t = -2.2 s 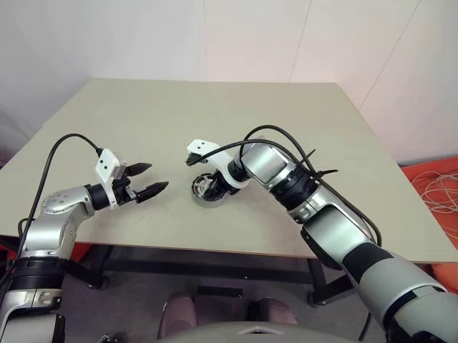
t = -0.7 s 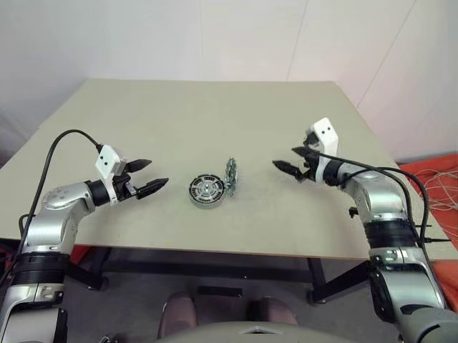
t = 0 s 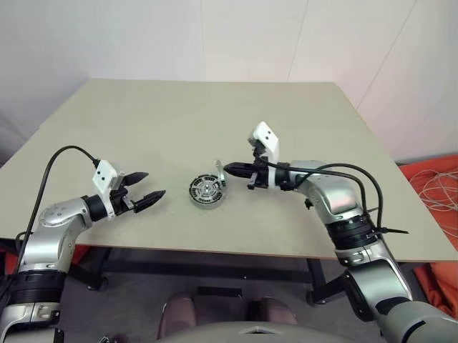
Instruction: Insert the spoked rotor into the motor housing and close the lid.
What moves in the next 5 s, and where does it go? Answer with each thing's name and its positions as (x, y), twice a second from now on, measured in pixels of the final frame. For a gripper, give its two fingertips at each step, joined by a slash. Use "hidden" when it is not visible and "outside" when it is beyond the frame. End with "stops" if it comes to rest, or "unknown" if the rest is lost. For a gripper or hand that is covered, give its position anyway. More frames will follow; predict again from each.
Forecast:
left gripper: (149, 174)/(166, 191) (149, 176)/(167, 193) (153, 179)/(170, 196) (154, 183)/(172, 199) (154, 187)/(171, 203) (155, 190)/(171, 207) (155, 191)/(171, 208) (155, 189)/(172, 206) stops
right gripper: (223, 169)/(225, 166) (208, 176)/(211, 171) (202, 182)/(206, 174) (201, 189)/(207, 175) (200, 193)/(207, 175) (198, 196)/(207, 176) (196, 191)/(205, 172) (199, 191)/(208, 172) stops

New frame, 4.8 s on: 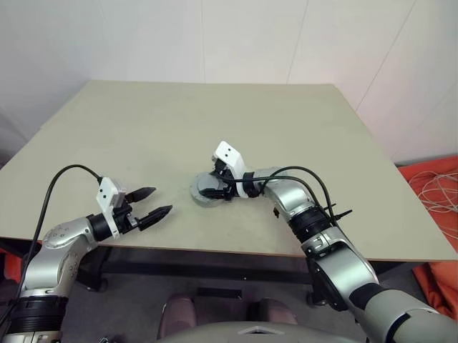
left gripper: (156, 189)/(172, 206) (157, 184)/(174, 201) (177, 169)/(182, 174) (198, 177)/(200, 179) (198, 177)/(201, 179) (200, 176)/(203, 177) (200, 175)/(203, 177) (200, 175)/(203, 177) (197, 175)/(200, 177) (185, 168)/(187, 170) (169, 175)/(170, 187)
right gripper: (199, 192)/(209, 173) (200, 192)/(210, 174) (200, 192)/(210, 174) (200, 192)/(210, 174) (200, 193)/(210, 174) (211, 184)/(224, 165) (227, 179)/(238, 188) (221, 179)/(231, 196) (219, 183)/(225, 192) (215, 184)/(220, 191) (219, 181)/(223, 188)

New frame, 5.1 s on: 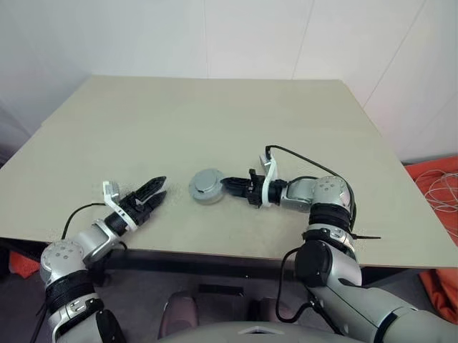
grey motor housing with hinged lid: (208, 186) (200, 164) (194, 171) (192, 169) (191, 169) (170, 152) (133, 145) (131, 162) (133, 169) stops
left gripper: (166, 177)/(167, 191) (174, 169)/(182, 188) (185, 162)/(192, 186) (188, 166)/(190, 184) (185, 166)/(188, 184) (165, 149)/(169, 165) (129, 141)/(135, 152) (123, 154)/(134, 166) (123, 159)/(136, 176) (128, 164)/(160, 174) (122, 168)/(162, 177)
right gripper: (220, 181)/(224, 188) (215, 161)/(219, 169) (209, 167)/(214, 177) (208, 166)/(213, 175) (205, 162)/(212, 177) (223, 172)/(227, 174) (215, 184)/(228, 158) (219, 191)/(227, 163) (222, 198)/(229, 169) (238, 188)/(249, 165) (245, 182)/(259, 163)

